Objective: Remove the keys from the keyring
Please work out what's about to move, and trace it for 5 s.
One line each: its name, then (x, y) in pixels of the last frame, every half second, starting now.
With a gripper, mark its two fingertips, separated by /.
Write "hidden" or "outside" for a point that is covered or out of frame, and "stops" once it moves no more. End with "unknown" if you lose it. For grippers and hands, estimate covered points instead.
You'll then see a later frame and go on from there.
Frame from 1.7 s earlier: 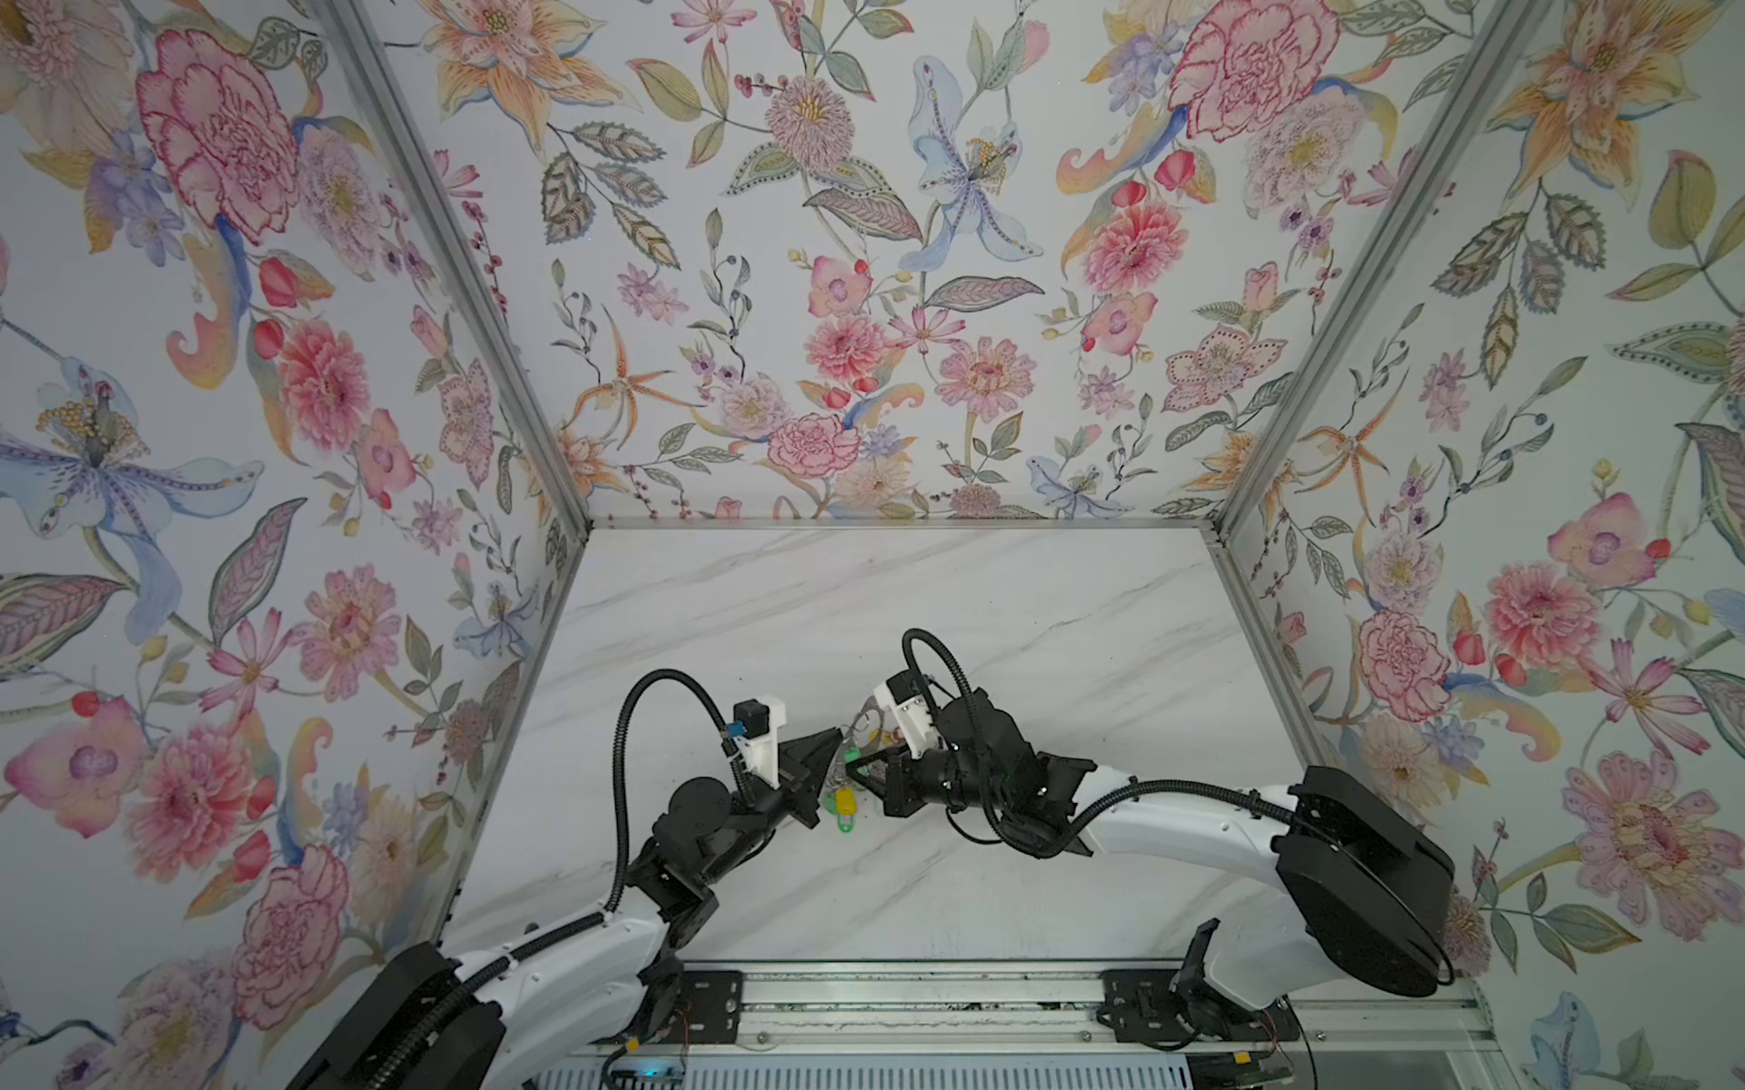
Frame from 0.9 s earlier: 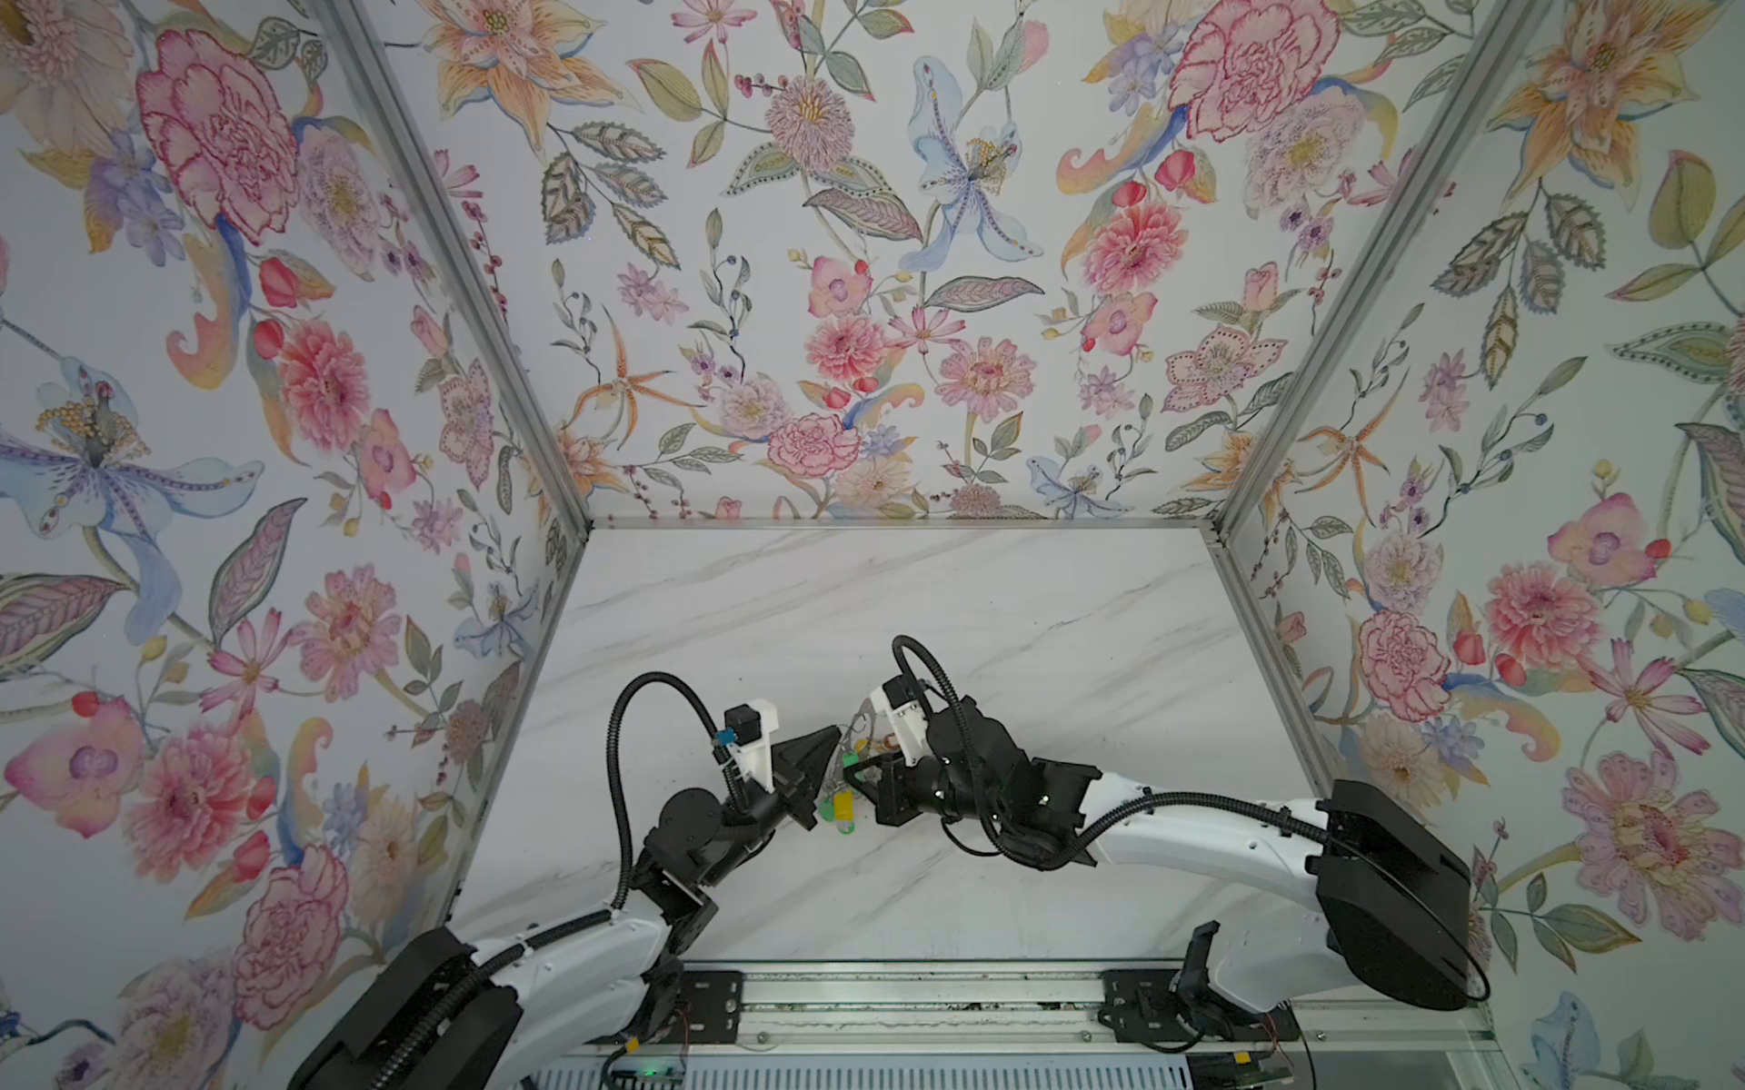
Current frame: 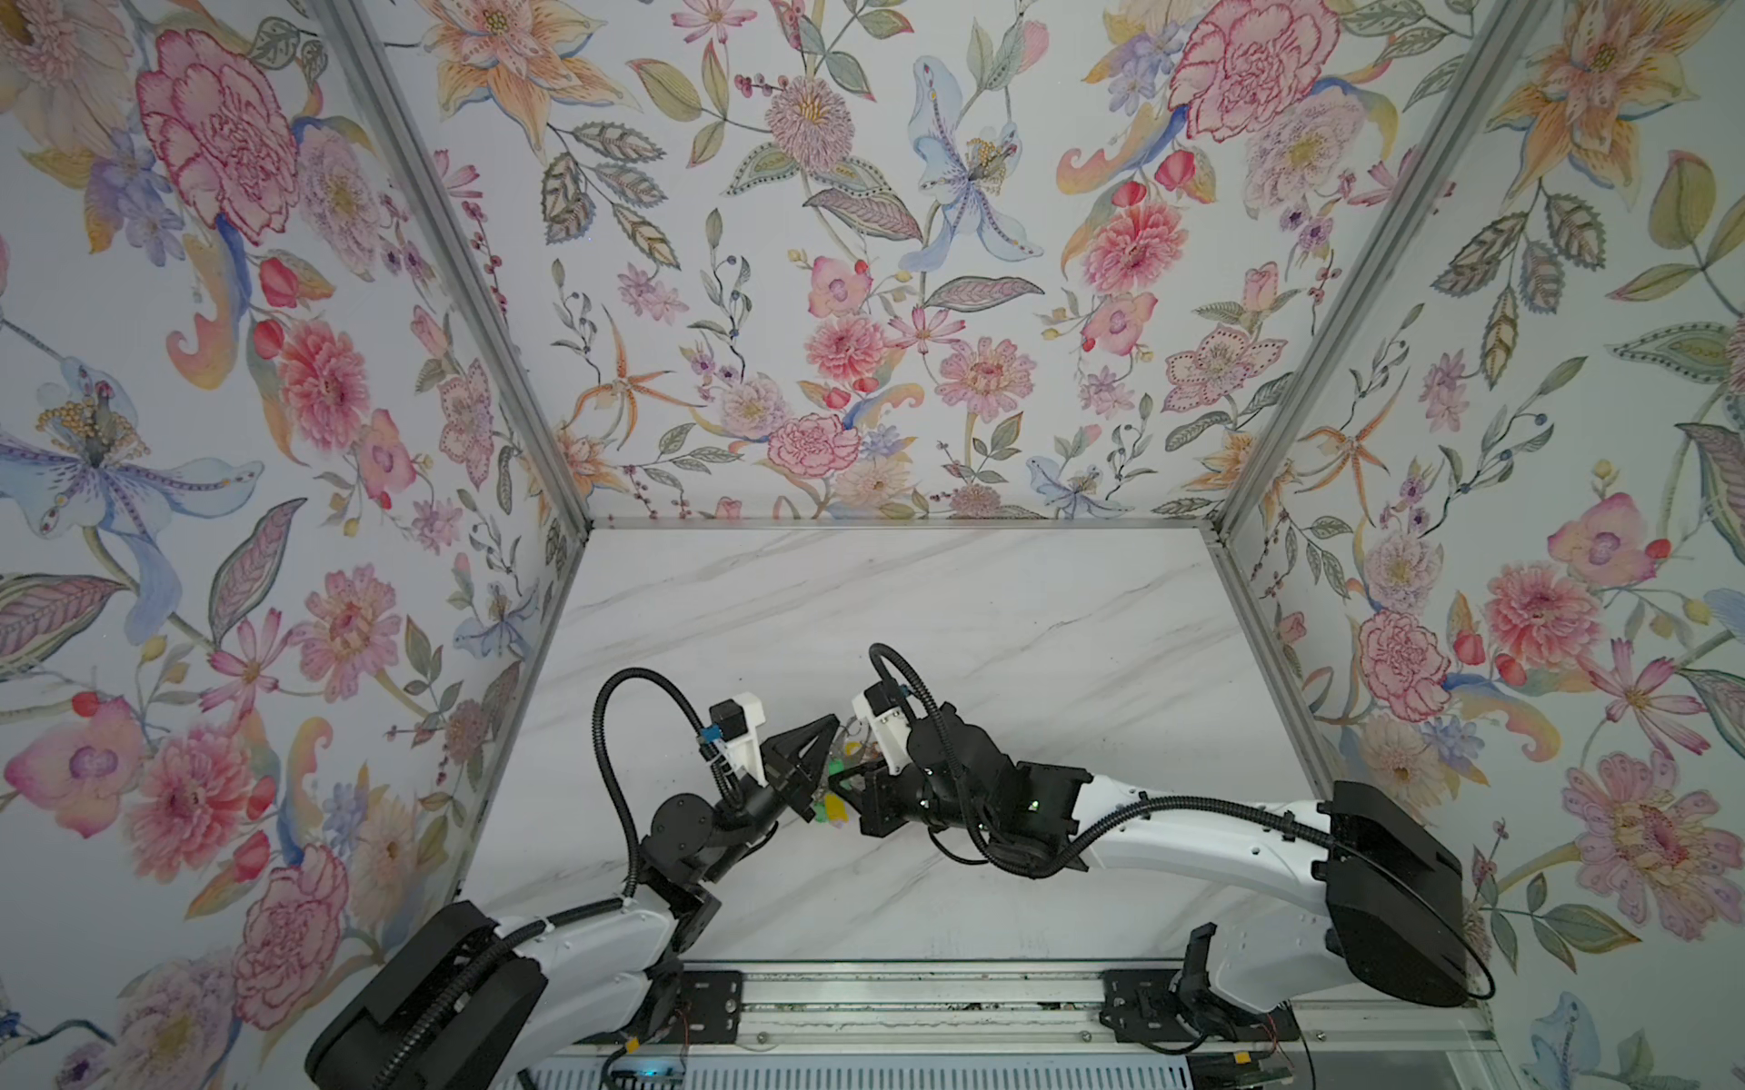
metal keyring plate with tagged keys: (848, 758) (857, 776) (869, 789) (887, 785) (891, 785) (893, 784) (892, 780) (892, 775) stops
key with green tag: (840, 771) (881, 782) (916, 785) (924, 764) (919, 756) (917, 754) (923, 749) (931, 743) (927, 740) (905, 732) (900, 733)
robot's left gripper: (833, 717)/(833, 717) (804, 692)/(804, 692) (835, 725)/(847, 735) (870, 742)/(885, 763) (884, 750)/(898, 775) (897, 755)/(903, 767) (897, 757)/(897, 758) (894, 748)/(895, 749) stops
robot's right gripper: (829, 785)/(829, 785) (851, 845)/(851, 845) (905, 789)/(906, 789) (912, 774)/(912, 773) (911, 764)/(911, 764) (908, 766)/(908, 765) (916, 759)/(916, 759) (922, 753)/(922, 753) (918, 753)/(918, 753) (903, 744)/(903, 744) (903, 742)/(903, 741)

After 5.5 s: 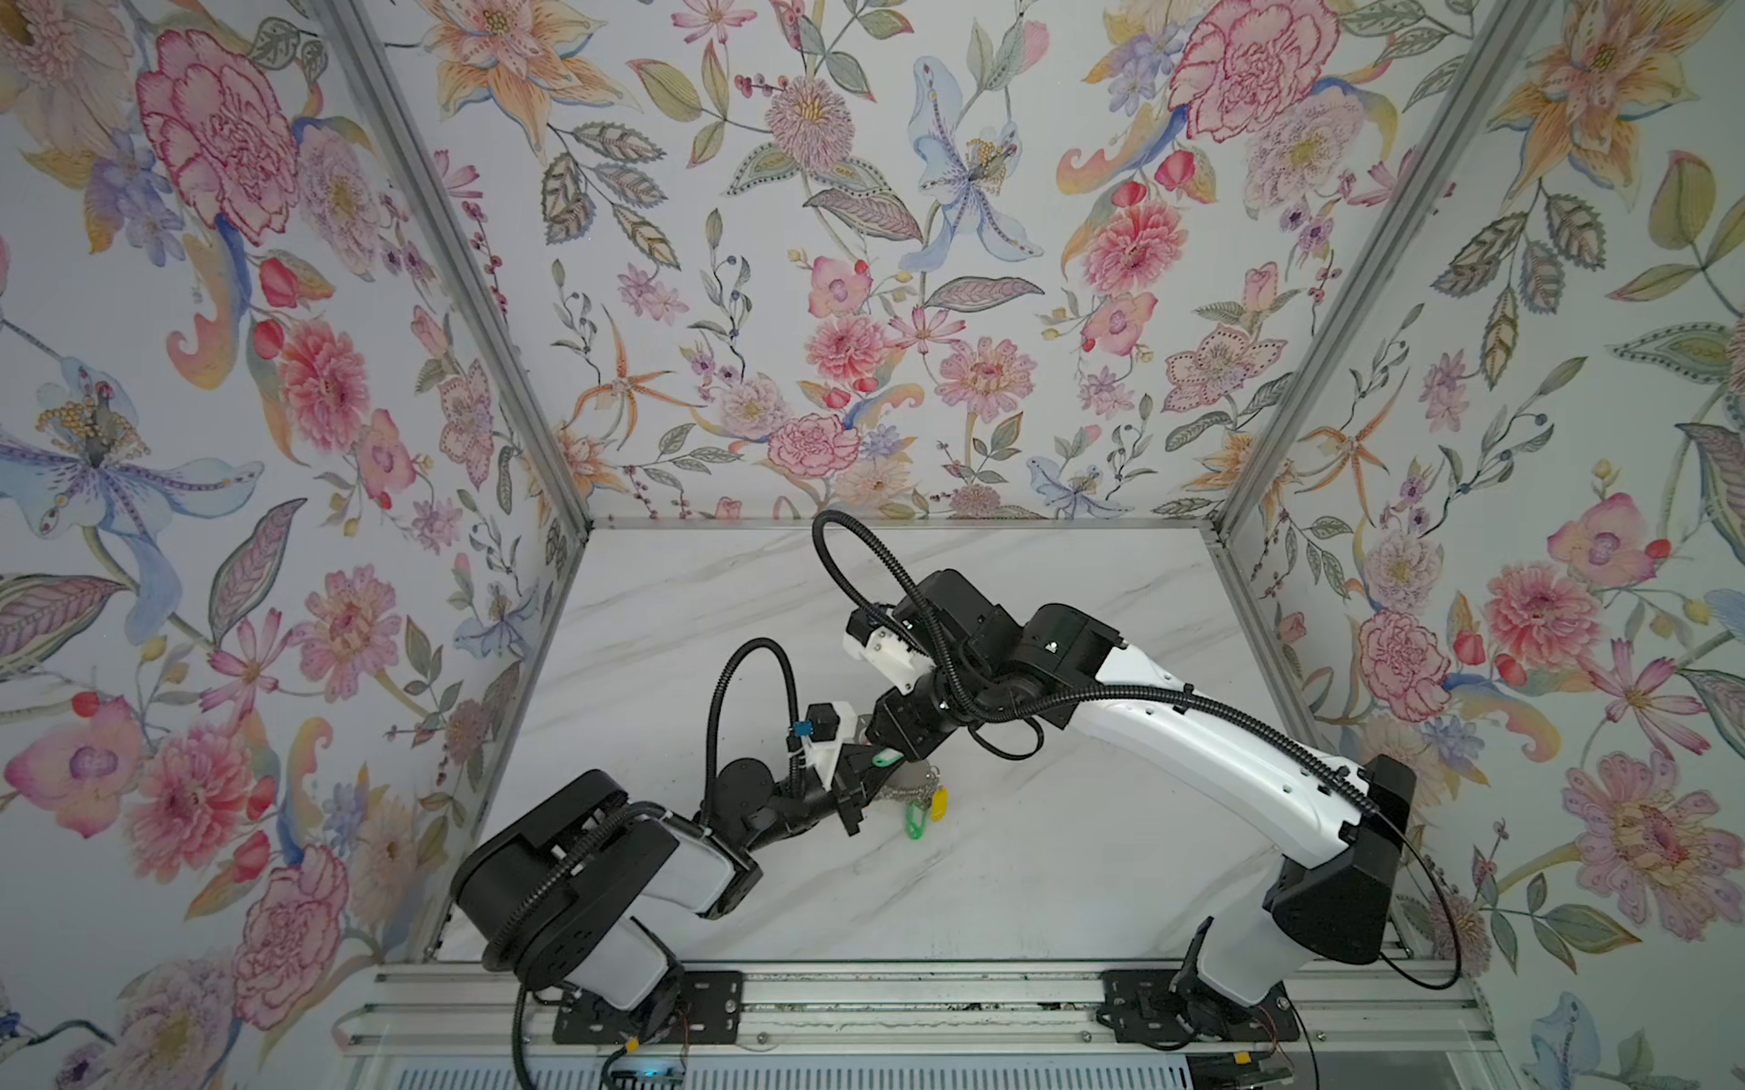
key with green tag: (886, 758) (916, 777) (917, 769) (913, 753) (913, 747) (911, 747) (909, 747) (907, 748) (906, 749) (903, 766) (900, 788)
robot's left gripper: (908, 751)/(909, 752) (909, 760)/(910, 760) (915, 759)/(915, 760) (907, 740)/(907, 740) (911, 736)/(911, 737) (910, 735)/(910, 736) (910, 735)/(910, 736) (910, 735)/(910, 735) (910, 734)/(910, 734) (902, 723)/(906, 743) (867, 730)/(877, 753)
robot's right gripper: (869, 736)/(876, 730) (896, 723)/(907, 715) (962, 732)/(975, 727) (944, 757)/(954, 748) (928, 755)/(933, 747) (929, 747)/(936, 739) (920, 742)/(925, 736) (915, 740)/(916, 738) (918, 738)/(919, 738) (929, 740)/(929, 740) (912, 758)/(912, 758)

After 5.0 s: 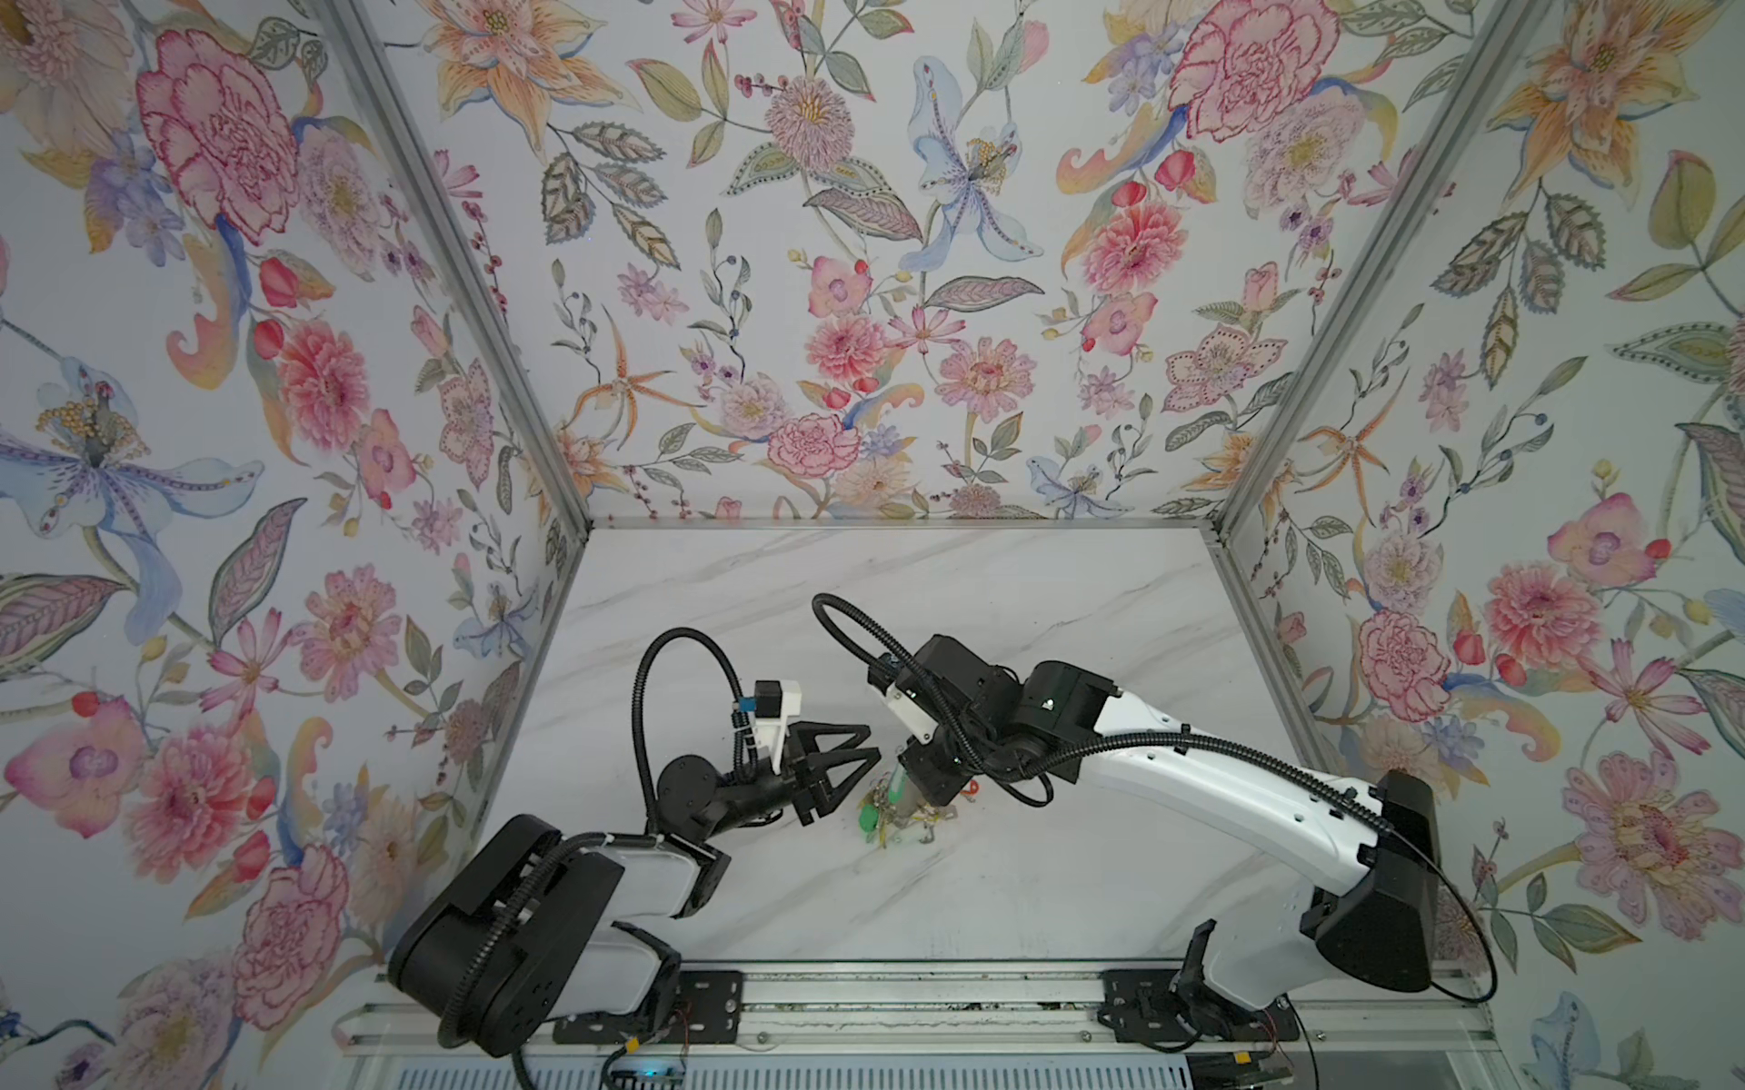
metal keyring plate with tagged keys: (919, 793) (933, 788) (927, 786) (925, 784) (928, 781) (930, 775) (932, 765) (934, 755) (933, 753) (928, 763) (923, 772)
key with green tag: (900, 788) (903, 779) (906, 786) (908, 790) hidden hidden hidden hidden (899, 723) (904, 739) (910, 754)
robot's left gripper: (867, 730)/(877, 753) (868, 731)/(880, 758) (898, 735)/(906, 755) (903, 744)/(908, 755) (903, 748)/(903, 748) (905, 741)/(905, 741) (912, 737)/(913, 738) (909, 728)/(909, 728) (877, 708)/(900, 733) (871, 690)/(897, 719) (900, 709)/(914, 738)
robot's right gripper: (912, 758)/(912, 758) (924, 754)/(924, 754) (918, 763)/(918, 762) (917, 755)/(917, 755) (917, 750)/(917, 749) (925, 743)/(925, 742) (932, 737)/(932, 736) (929, 724)/(929, 724) (935, 679)/(935, 679) (932, 724)/(933, 724) (925, 732)/(925, 732)

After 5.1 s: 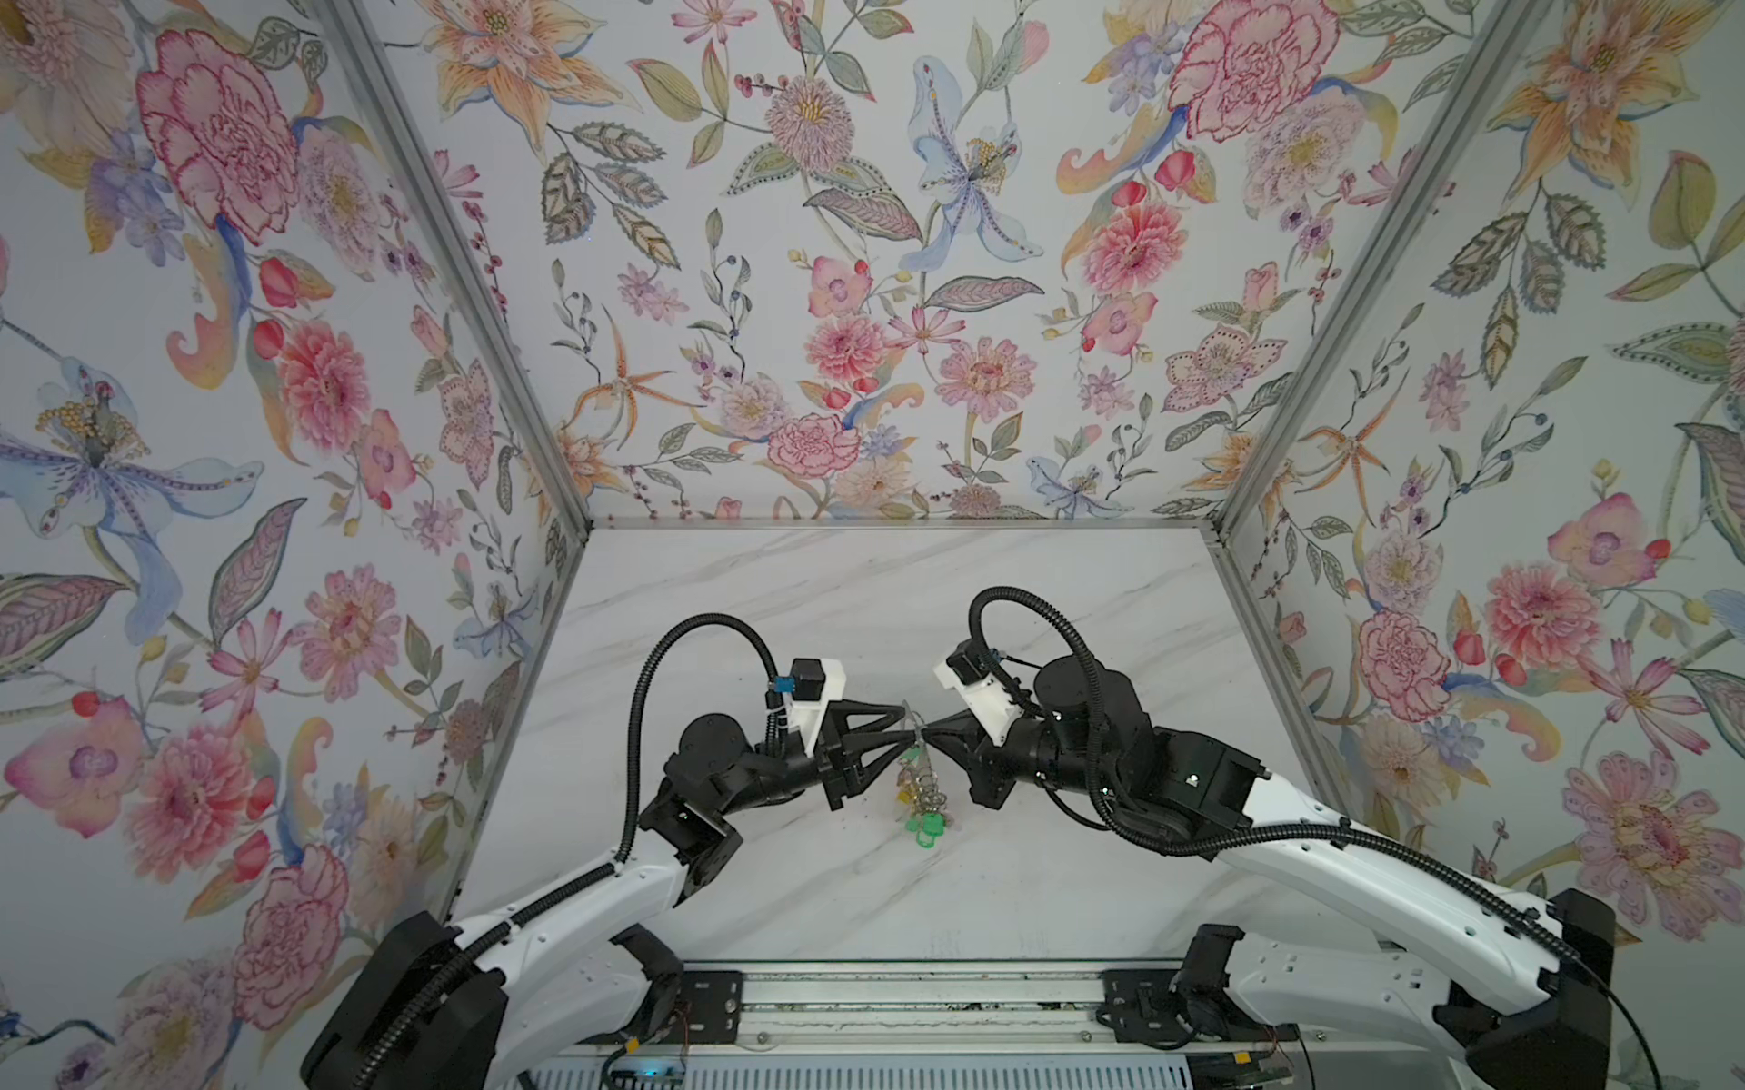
robot's left gripper: (902, 712)/(913, 735) (904, 714)/(912, 732) (909, 721)/(917, 741) (914, 732)/(914, 735) (911, 736)/(912, 737) (910, 747)/(910, 748) (911, 750)/(912, 751) (912, 747)/(912, 747) (912, 746)/(912, 747) (906, 733)/(914, 752) (902, 730)/(914, 756)

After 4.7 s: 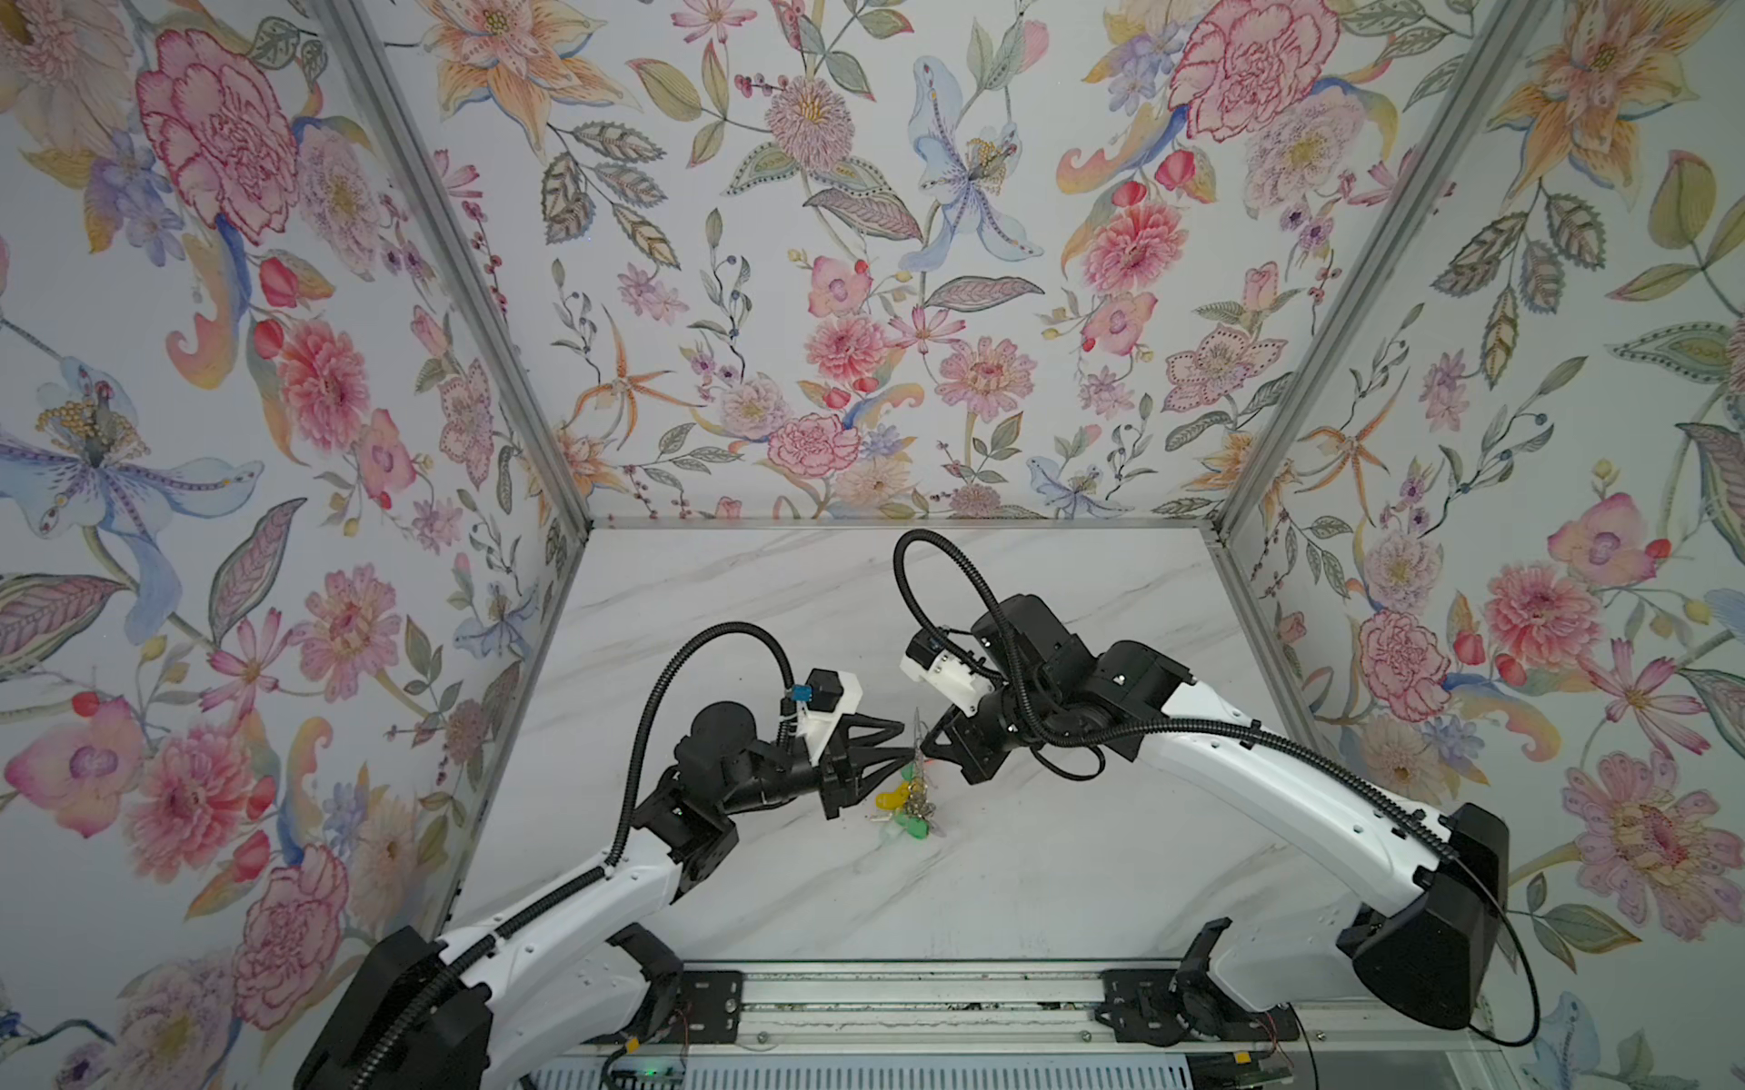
metal keyring plate with tagged keys: (913, 779) (913, 781) (913, 782) (912, 781) (910, 777) (908, 773) (900, 761) (902, 750) (913, 742) (916, 748) (913, 765)
robot's left gripper: (903, 729)/(913, 754) (903, 731)/(913, 755) (900, 740)/(906, 752) (902, 747)/(902, 749) (901, 745)/(902, 746) (899, 744)/(899, 745) (893, 736)/(893, 737) stops
robot's right gripper: (923, 748)/(923, 748) (920, 743)/(920, 743) (918, 744)/(918, 744) (915, 743)/(915, 742) (914, 738)/(914, 738) (910, 734)/(910, 734) (898, 723)/(899, 723) (901, 709)/(901, 709) (898, 691)/(899, 691) (906, 692)/(908, 691) (926, 685)/(933, 681)

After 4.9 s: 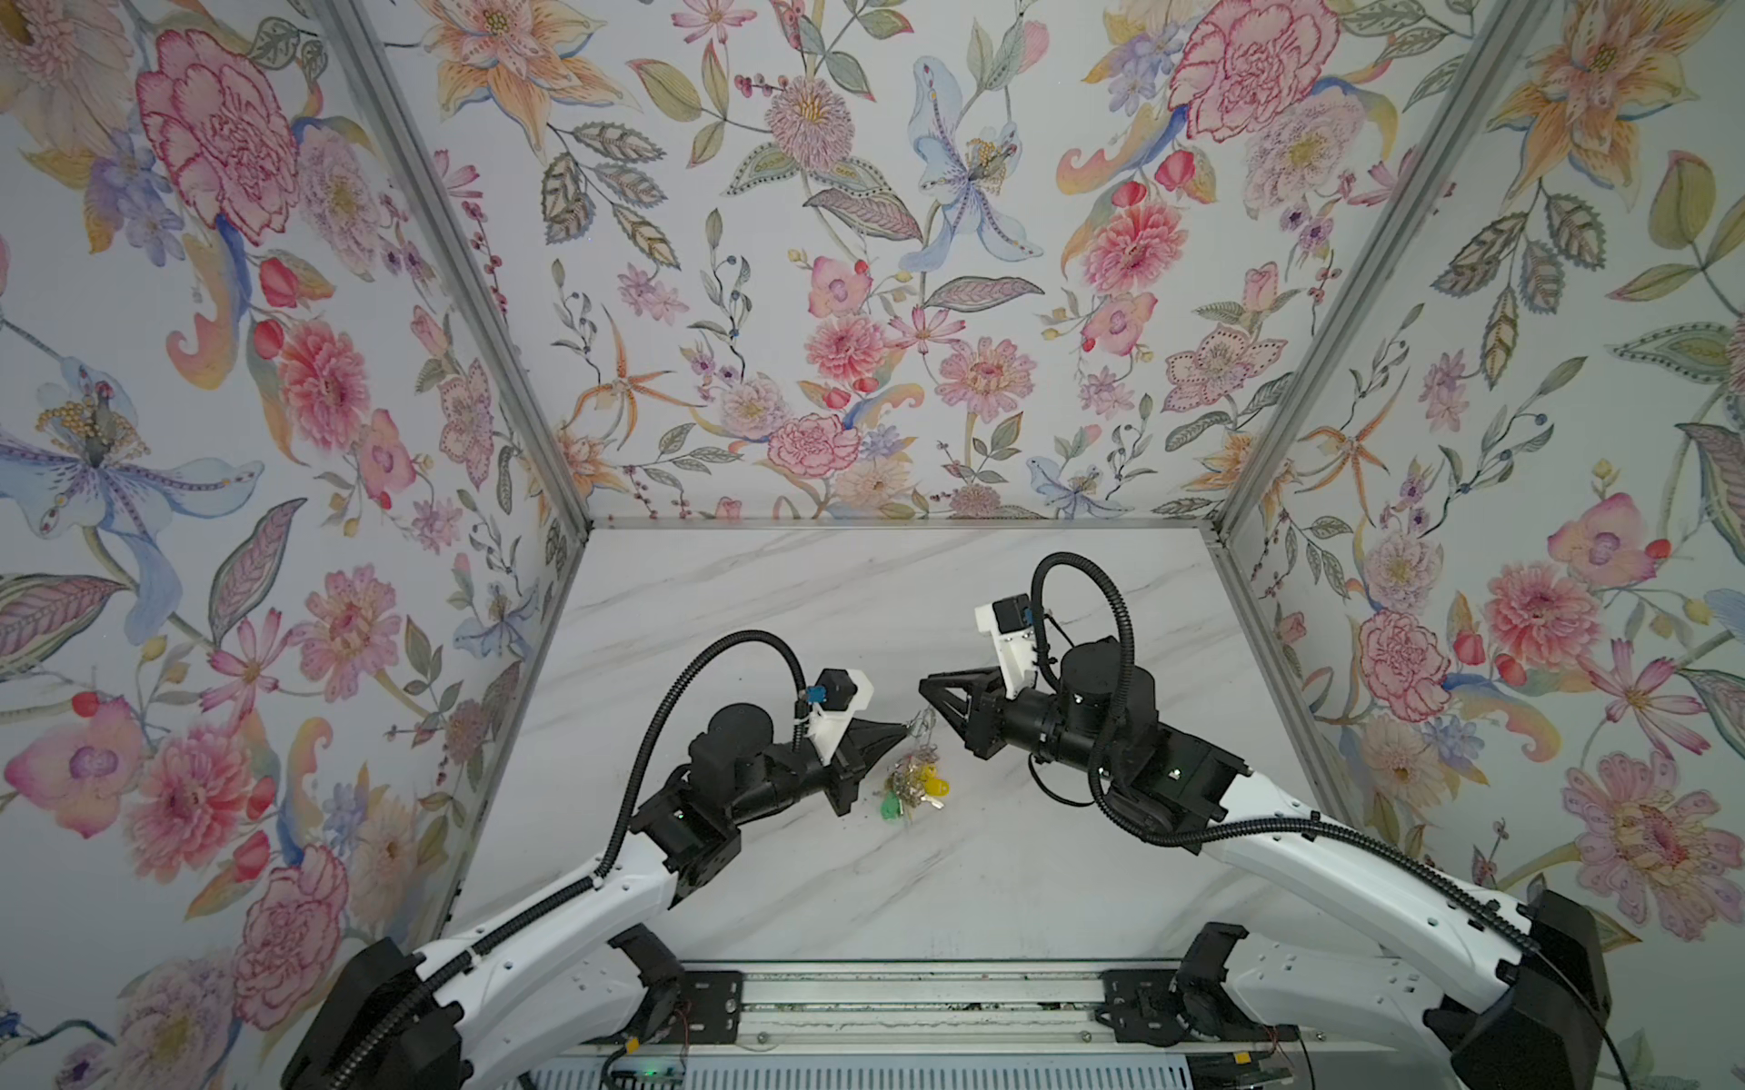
metal keyring plate with tagged keys: (913, 763) (913, 774) (916, 782) (916, 784) (916, 782) (924, 774) (947, 753) (1049, 714) (1083, 690) (1042, 683) (1021, 700)
key with green tag: hidden hidden hidden hidden hidden hidden (886, 728) (835, 701) (803, 684) stops
robot's left gripper: (906, 732)/(906, 732) (907, 742)/(908, 742) (910, 748)/(910, 749) (909, 748)/(909, 749) (908, 748)/(908, 748) (909, 743)/(909, 743) (902, 741)/(902, 741) (817, 695)/(817, 696) (802, 679)/(803, 679) (785, 675)/(806, 676) (758, 670)/(789, 673)
robot's right gripper: (922, 685)/(929, 681) (924, 734)/(935, 724) (915, 739)/(922, 730) (918, 747)/(923, 740) (925, 744)/(925, 744) (928, 731)/(928, 731) (941, 718)/(941, 718) (1085, 665)/(1085, 665) (1070, 650)/(1070, 650) (993, 622)/(993, 622) (977, 679)/(978, 679)

